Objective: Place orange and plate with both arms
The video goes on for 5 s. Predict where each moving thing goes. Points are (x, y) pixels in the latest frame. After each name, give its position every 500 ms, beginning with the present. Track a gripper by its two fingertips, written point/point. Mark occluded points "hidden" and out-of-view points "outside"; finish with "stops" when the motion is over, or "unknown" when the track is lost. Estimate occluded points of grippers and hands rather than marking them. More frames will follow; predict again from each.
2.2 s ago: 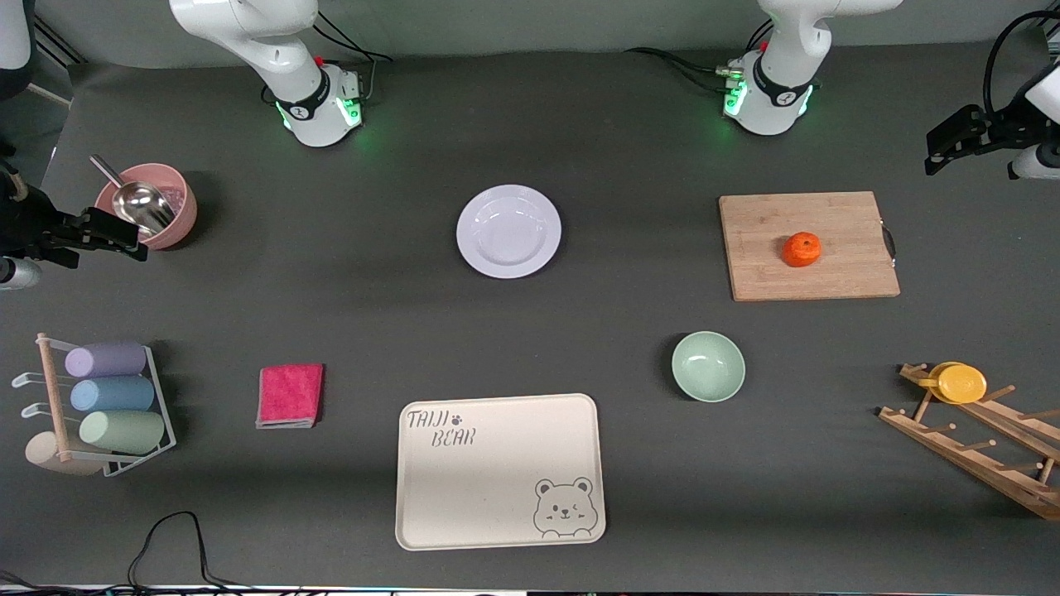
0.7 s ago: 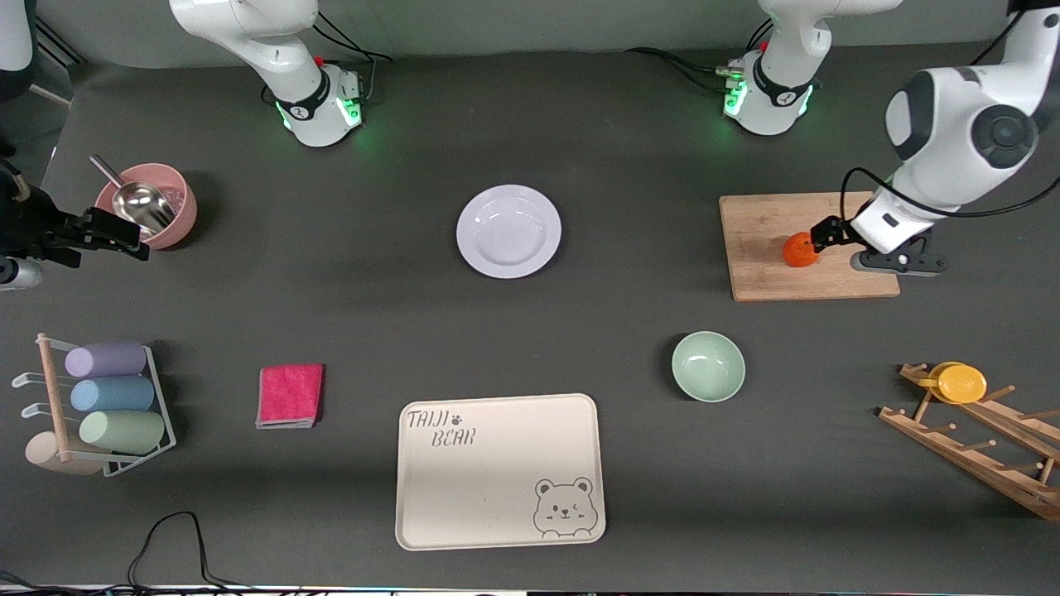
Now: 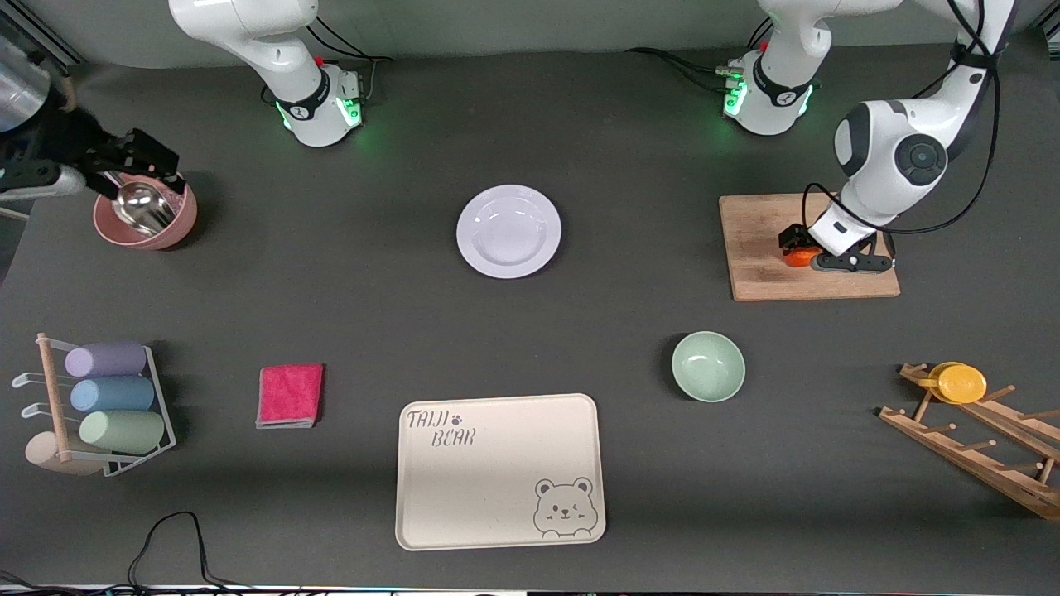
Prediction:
orange: (802, 248) (802, 248) (808, 252) (816, 240) (717, 207) hidden hidden hidden hidden hidden (507, 225)
robot's left gripper: (787, 251)/(831, 253) (785, 252)/(820, 253) (792, 254)/(823, 255) (808, 245)/(844, 241) (695, 212)/(733, 202) (546, 193)/(580, 184) (500, 208)/(530, 201) (491, 231)/(519, 224) (483, 235)/(523, 226) (513, 255)/(558, 242) (663, 281)/(719, 258)
robot's right gripper: (119, 194)/(181, 189) (151, 177)/(208, 171) (212, 180)/(255, 170) (282, 189)/(305, 169) (343, 212)/(350, 190) (372, 232)/(373, 212) (377, 241)/(378, 223) (382, 241)/(383, 228) (384, 239)/(385, 231) (385, 241)/(386, 234) (404, 246)/(406, 239)

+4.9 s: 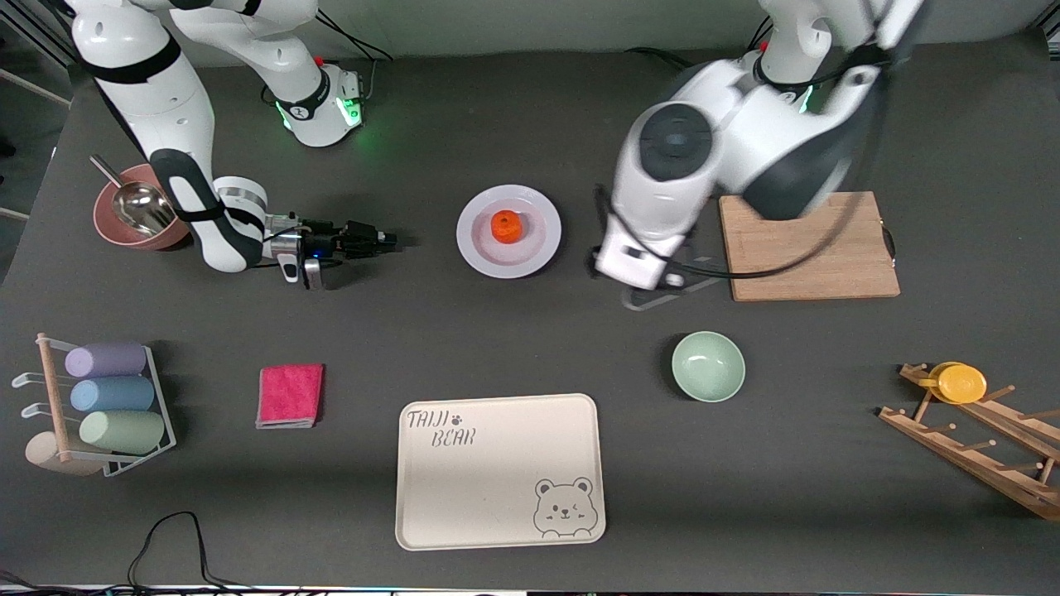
orange: (507, 225) (507, 225) (507, 225) (511, 225) (516, 225) (513, 215) (494, 281) (490, 379) (507, 436) (515, 450) (512, 444)
pale lavender plate: (508, 230) (508, 230) (508, 230) (512, 230) (518, 230) (515, 220) (495, 290) (492, 389) (507, 446) (515, 459) (512, 450)
robot's left gripper: (609, 273)/(662, 252) (789, 278)/(853, 259) (912, 245)/(984, 236) (917, 224)/(988, 223) stops
robot's right gripper: (396, 246)/(397, 239) (424, 247)/(427, 240) (467, 243)/(471, 235) (472, 245)/(475, 239) (479, 243)/(479, 242) (474, 237)/(474, 236) (450, 300)/(450, 299) (439, 396)/(439, 396) (456, 461)/(457, 460) (467, 461)/(468, 461) (467, 454)/(467, 454)

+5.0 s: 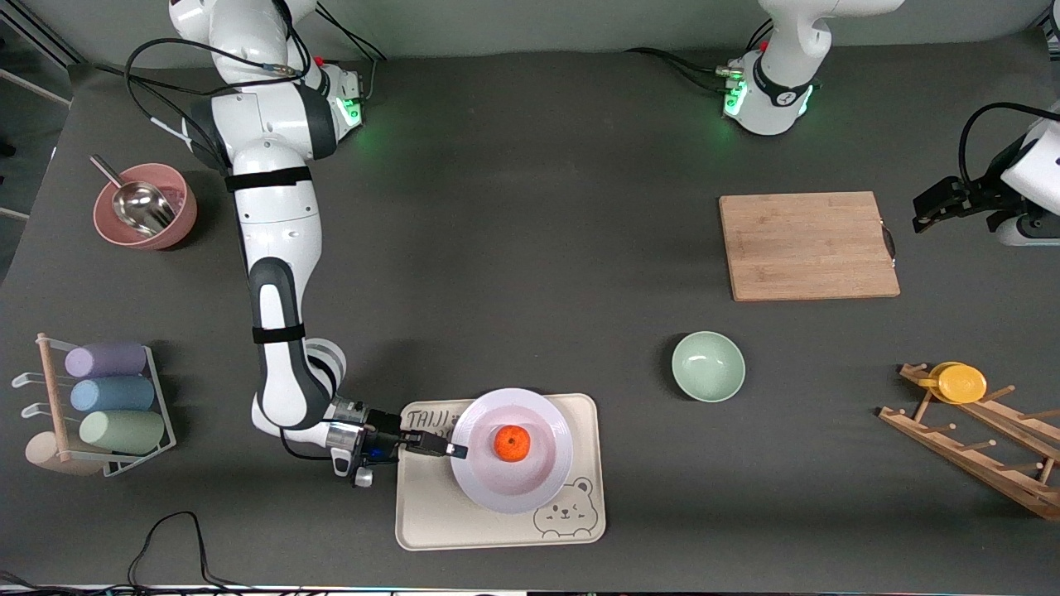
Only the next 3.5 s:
robot's right gripper: (467, 454)/(467, 454) (467, 454)/(469, 453) (461, 454)/(467, 450) (415, 458)/(426, 449) (295, 433)/(315, 419) (163, 331)/(206, 316) (105, 270)/(164, 259) (81, 259)/(144, 252)

